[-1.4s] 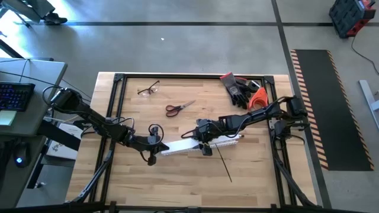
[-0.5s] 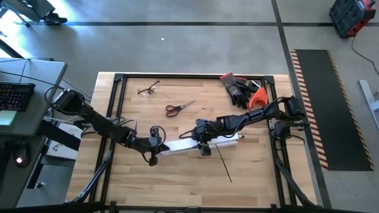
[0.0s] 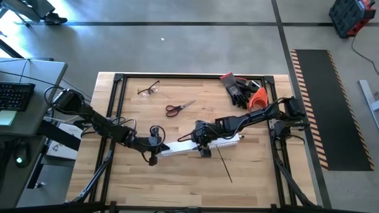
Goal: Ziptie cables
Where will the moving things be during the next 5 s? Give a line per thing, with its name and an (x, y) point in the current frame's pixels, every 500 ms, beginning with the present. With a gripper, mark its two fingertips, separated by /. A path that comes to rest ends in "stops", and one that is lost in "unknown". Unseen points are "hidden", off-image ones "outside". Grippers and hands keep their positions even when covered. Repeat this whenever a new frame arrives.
white duct cover: (200, 143) (200, 138) (199, 134) (198, 128) (196, 122) (196, 122) (199, 127) (201, 129) (201, 127) stops
robot's left gripper: (170, 149)/(170, 149) (170, 149)/(170, 149) (170, 148)/(170, 148) (170, 150)/(170, 150) (167, 141)/(167, 141) (168, 133)/(170, 136) (168, 136)/(168, 137) (169, 133)/(169, 133) (170, 129)/(170, 129) (169, 128)/(169, 128) (169, 132)/(169, 133)
robot's right gripper: (193, 148)/(192, 140) (193, 148)/(192, 139) (192, 148)/(191, 140) (191, 144)/(191, 143) (191, 139)/(191, 136) (190, 140)/(190, 135) (193, 149)/(193, 143) (191, 146)/(191, 140) (190, 128)/(190, 122) (197, 135)/(196, 127) (200, 126)/(200, 125)

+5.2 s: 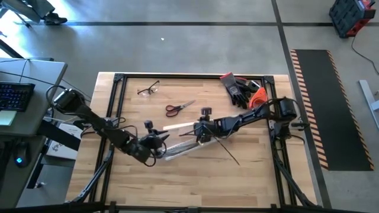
white duct cover: (200, 123) (202, 124) (205, 132) (209, 152) (210, 160) (211, 151) (211, 154) (210, 157) stops
robot's left gripper: (168, 132)/(169, 135) (161, 134)/(162, 137) (160, 134)/(162, 138) (161, 134)/(162, 137) (163, 138)/(164, 142) (163, 138)/(164, 142) (163, 138)/(164, 142) (163, 138)/(164, 141) (164, 139)/(165, 143) stops
robot's right gripper: (198, 123)/(199, 121) (197, 119)/(197, 117) (200, 123)/(200, 122) (205, 148)/(206, 147) (205, 154)/(205, 153) (208, 146)/(207, 145) (209, 150)/(207, 144) (211, 169)/(207, 158) (204, 172)/(203, 159) (202, 164)/(202, 151) (202, 165)/(203, 152)

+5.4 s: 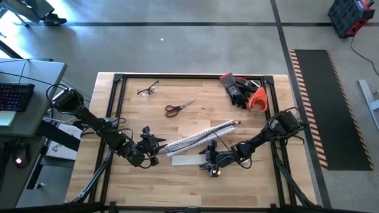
white duct cover: (210, 159) (210, 159) (206, 159) (200, 142) (199, 137) stops
robot's left gripper: (167, 141)/(168, 144) (168, 143)/(169, 146) (168, 145)/(168, 148) (167, 150)/(167, 150) (167, 148)/(167, 148) (167, 146)/(167, 146) (166, 146)/(166, 146) (168, 147)/(168, 147) stops
robot's right gripper: (202, 165)/(202, 154) (202, 163)/(202, 155) (201, 164)/(199, 156) (192, 148)/(190, 139) (191, 147)/(188, 139) (192, 143)/(189, 135) stops

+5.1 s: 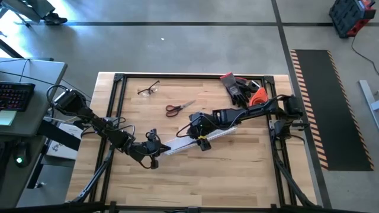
white duct cover: (201, 135) (201, 135) (202, 135) (202, 135) (202, 136) (202, 136) (203, 143) (204, 150) (205, 151) (205, 160) (205, 172)
black zip tie: hidden hidden hidden hidden hidden hidden hidden (223, 152) (224, 152) (222, 156) (221, 160)
robot's left gripper: (171, 149)/(171, 149) (171, 149)/(171, 149) (171, 149)/(171, 149) (171, 149)/(171, 149) (171, 149)/(171, 149) (171, 149)/(171, 149) (171, 149)/(171, 149) (171, 149)/(171, 149) (172, 158)/(172, 160) (176, 160)/(176, 162) (174, 172)/(174, 172)
robot's right gripper: (191, 142)/(188, 134) (192, 143)/(189, 135) (192, 142)/(189, 135) (193, 143)/(190, 135) (193, 144)/(191, 136) (193, 143)/(190, 136) (192, 142)/(190, 138) (191, 140)/(190, 137) (187, 155)/(187, 152) (187, 164)/(187, 161) (190, 174)/(189, 167)

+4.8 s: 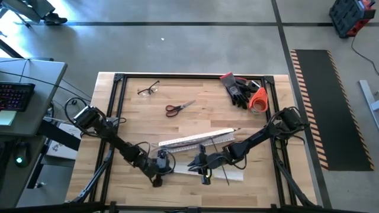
white duct cover: (204, 172) (206, 171) (208, 171) (209, 171) (209, 178) (208, 183) stops
white slotted cable duct: (197, 141) (197, 141) (196, 141) (195, 141) (195, 141) (195, 141) (194, 139) (193, 137) (195, 148) (198, 155) (199, 155)
bundle of cables: (198, 141) (197, 142) (197, 142) (196, 143) (196, 143) (196, 143) (195, 140) (194, 138) (195, 149) (200, 156) (200, 156)
black zip tie: (220, 162) (221, 159) (222, 156) (223, 154) (223, 154) (223, 154) (220, 149) (218, 146) (221, 166) (221, 176) (221, 175)
robot's left gripper: (174, 171)/(174, 171) (175, 171)/(175, 171) (175, 173)/(175, 173) (175, 171)/(174, 177) (175, 171)/(174, 177) (177, 162)/(177, 167) (174, 144)/(175, 149) (174, 146)/(175, 151) (172, 156)/(172, 161) (174, 168)/(173, 174) (172, 170)/(172, 176)
robot's right gripper: (188, 169)/(188, 166) (192, 175)/(191, 164) (193, 171)/(193, 167) (198, 176)/(197, 174) (201, 181)/(200, 176) (207, 175)/(205, 166) (194, 152)/(193, 144) (192, 148)/(191, 140) (199, 160)/(198, 152) (202, 163)/(201, 154) (213, 204)/(211, 193)

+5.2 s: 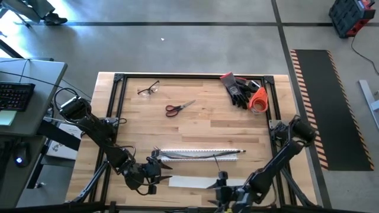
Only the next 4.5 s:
white duct cover: (208, 183) (208, 183) (208, 183) (208, 183) (210, 179) (198, 156) stops
black zip tie: (220, 175) (220, 173) (220, 171) (218, 171) (217, 170) hidden (213, 157) stops
robot's left gripper: (172, 170)/(172, 176) (173, 168)/(173, 175) (173, 166)/(173, 172) (174, 166)/(174, 172) (173, 167)/(173, 174) (166, 162)/(166, 168) (162, 157)/(162, 157) stops
robot's right gripper: (208, 201)/(207, 190) (204, 194)/(204, 177) (207, 189)/(207, 174) (206, 186)/(207, 177) (208, 185)/(206, 176) (197, 162)/(196, 153) (191, 156)/(190, 147) stops

